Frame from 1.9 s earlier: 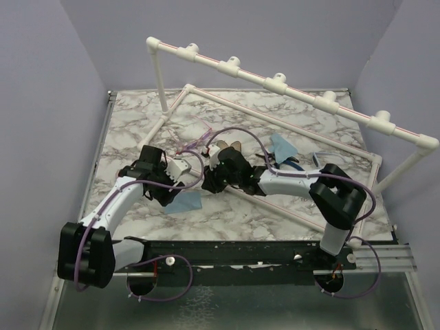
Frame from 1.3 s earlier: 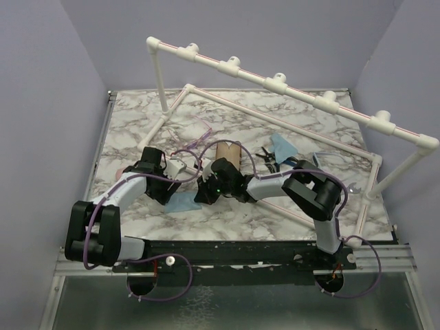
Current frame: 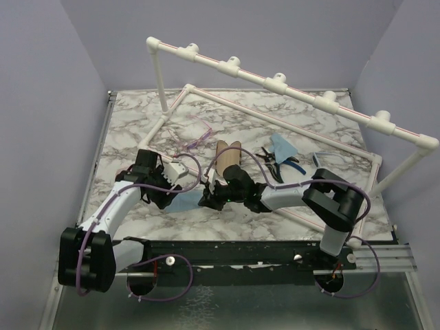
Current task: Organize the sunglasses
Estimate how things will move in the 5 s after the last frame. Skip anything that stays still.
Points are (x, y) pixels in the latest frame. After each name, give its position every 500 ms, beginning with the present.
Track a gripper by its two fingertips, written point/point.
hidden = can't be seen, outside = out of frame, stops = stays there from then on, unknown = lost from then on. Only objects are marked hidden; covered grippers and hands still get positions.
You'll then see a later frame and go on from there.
robot's left gripper: (160, 190)/(170, 203) (158, 196)/(167, 208) (163, 194)/(172, 207) (163, 193)/(172, 208) (161, 193)/(171, 208) (160, 193)/(170, 208) (158, 194)/(169, 209) (158, 196)/(167, 212) (167, 194)/(172, 212) (181, 190)/(185, 208) (185, 193)/(190, 210)

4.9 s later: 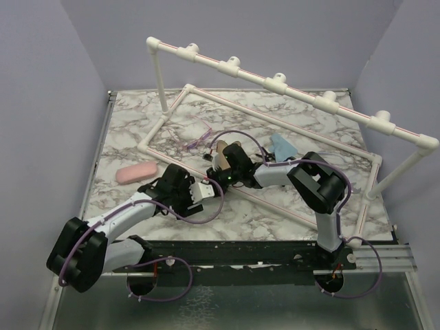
tan-lined glasses case: (228, 157) (228, 157) (228, 157) (228, 157) (228, 157) (228, 159) (229, 159) (232, 176) (236, 197) (238, 209) (237, 211)
robot's left gripper: (186, 193)/(191, 211) (173, 189)/(179, 203) (175, 200)/(175, 200) (179, 203)/(179, 203) (181, 198)/(181, 198) (179, 200)/(179, 200) stops
robot's right gripper: (202, 199)/(202, 199) (204, 197)/(204, 197) (205, 198)/(205, 198) (208, 201)/(212, 194) (214, 199)/(220, 185) (233, 153)/(248, 148) (237, 159)/(244, 157) (239, 160)/(240, 160) (232, 184)/(233, 182) (236, 201)/(236, 200) (235, 204)/(235, 194)

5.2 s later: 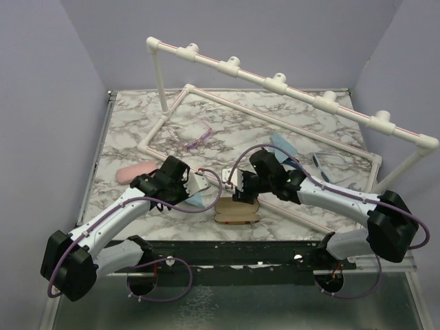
light blue cleaning cloth: (192, 199) (192, 199) (191, 200) (190, 200) (190, 200) (188, 200) (181, 197) (177, 179) (181, 168) (182, 166) (183, 164)
robot's left gripper: (176, 199)/(176, 199) (176, 199)/(176, 199) (172, 201)/(172, 201) (172, 200)/(172, 200) (172, 199)/(172, 199) (172, 199)/(172, 199) (176, 190)/(176, 190) (170, 173)/(170, 173) (172, 161)/(172, 161) stops
robot's right gripper: (234, 199)/(234, 184) (211, 199)/(213, 172) (192, 204)/(197, 177) (193, 207)/(199, 182) (197, 214)/(201, 191) (198, 214)/(200, 197) (191, 216)/(194, 202) (188, 201)/(195, 188) (175, 185)/(185, 173) (179, 174)/(186, 168) (186, 174)/(196, 167)

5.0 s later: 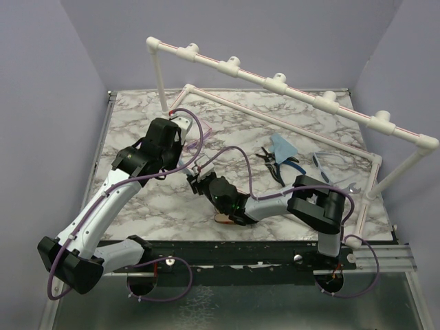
light blue cleaning cloth: (183, 164) (181, 166) (180, 167) (179, 165) (180, 163) (182, 162) (186, 169) (198, 182) (215, 189) (228, 197) (231, 200)
robot's left gripper: (173, 158)/(173, 158) (173, 158)/(173, 158) (173, 156)/(173, 156) (173, 156)/(173, 156) (172, 155)/(172, 155) (172, 155)/(172, 155) (175, 162)/(175, 162) (193, 176)/(193, 176) (213, 182)/(213, 182) (225, 193)/(225, 193) (223, 198)/(223, 198)
robot's right gripper: (187, 174)/(196, 167) (180, 177)/(192, 165) (175, 182)/(189, 166) (174, 173)/(187, 161) (177, 167)/(186, 161) (187, 168)/(190, 166) (195, 169)/(195, 169) (206, 182)/(206, 182) (224, 193)/(224, 192) (241, 204)/(241, 204) (249, 209)/(249, 209)

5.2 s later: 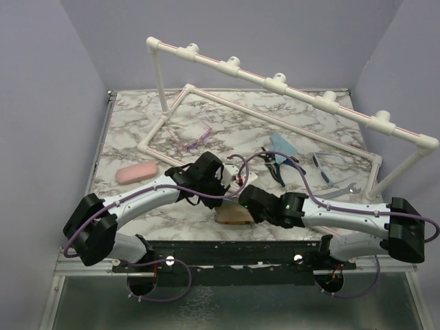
light blue cleaning cloth: (230, 201) (230, 203) (229, 206) (231, 211) (232, 216) (232, 218) (238, 220) hidden hidden hidden hidden
tan-lined glasses case: (237, 210) (237, 210) (237, 211) (237, 213) (236, 217) (236, 219) (239, 220) stops
robot's left gripper: (221, 205)/(221, 205) (219, 206)/(219, 206) (217, 208)/(217, 208) (217, 214)/(217, 214) (216, 217)/(216, 217) (216, 218)/(216, 218) (223, 225)/(223, 225) (227, 221)/(227, 221) (232, 236)/(232, 236) (231, 237)/(231, 237) (230, 233)/(230, 237)
robot's right gripper: (254, 208)/(254, 208) (253, 207)/(253, 206) (252, 211)/(252, 211) (254, 218)/(254, 218) (253, 222)/(253, 222) (252, 226)/(254, 224) (252, 230)/(257, 227) (257, 224)/(265, 221) (256, 201)/(266, 200) (258, 210)/(266, 209) (260, 215)/(264, 215)

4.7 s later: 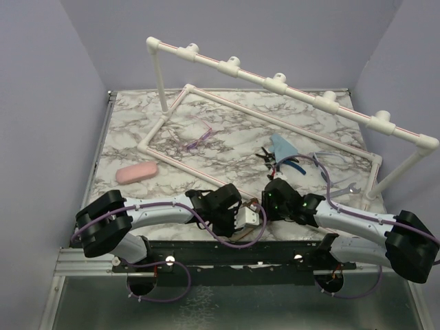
light blue cleaning cloth: hidden hidden (239, 222) (230, 213) (224, 210) (223, 215) (221, 215) (217, 210) (214, 214) hidden hidden
tan-lined glasses case: (242, 219) (241, 219) (239, 219) (230, 210) (224, 208) (224, 211) (222, 212) (217, 207) (216, 210) (214, 204) (213, 201)
robot's left gripper: (231, 237)/(231, 237) (227, 227)/(227, 236) (221, 206)/(220, 227) (206, 181)/(212, 202) (207, 177)/(216, 197) (210, 188)/(221, 206) (212, 196)/(217, 205) (211, 197)/(212, 197) (208, 195)/(208, 195) (203, 188)/(203, 188) (203, 186)/(203, 186)
robot's right gripper: (260, 214)/(266, 214) (260, 215)/(264, 215) (258, 212)/(260, 212) (249, 199)/(250, 199) (242, 196)/(243, 196) (241, 200)/(242, 200) (239, 199)/(239, 199) (236, 197)/(237, 197) (230, 191)/(236, 189) (225, 197)/(231, 194) (219, 194)/(225, 191)

